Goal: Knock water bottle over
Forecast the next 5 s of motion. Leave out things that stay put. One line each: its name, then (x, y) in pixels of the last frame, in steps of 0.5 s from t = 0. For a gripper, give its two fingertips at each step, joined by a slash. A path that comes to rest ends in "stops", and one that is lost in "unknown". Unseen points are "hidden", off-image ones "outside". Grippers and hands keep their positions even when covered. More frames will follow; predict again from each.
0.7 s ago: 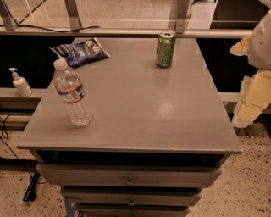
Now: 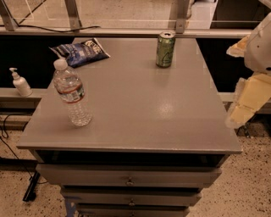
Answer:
clear plastic water bottle: (73, 94) (73, 94) (73, 94) (73, 94) (73, 94) (73, 94) (73, 94) (73, 94) (76, 90) (84, 82) (97, 64)
robot gripper: (231, 125)/(228, 52) (188, 128)/(199, 60) (142, 129)/(164, 65) (134, 121)/(160, 58) (123, 117)/(153, 58) (103, 118)/(138, 65) (71, 120)/(111, 75) (50, 115)/(90, 77) (53, 101)/(78, 77) (66, 86)/(78, 73) (83, 71)/(92, 58)

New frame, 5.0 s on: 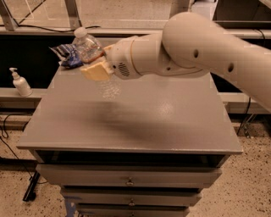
clear plastic water bottle: (97, 64) (121, 63) (136, 69) (134, 84) (132, 92) (129, 96) (126, 100) (126, 105) (125, 109) stops
robot gripper: (83, 71)/(92, 58) (109, 71)/(115, 58) (126, 78)/(130, 65) (127, 95)/(128, 79) (126, 104)/(126, 87) (125, 109)/(124, 91) (124, 114)/(122, 95) (126, 120)/(119, 88) (128, 125)/(116, 81) (135, 120)/(129, 70) (149, 115)/(162, 52)

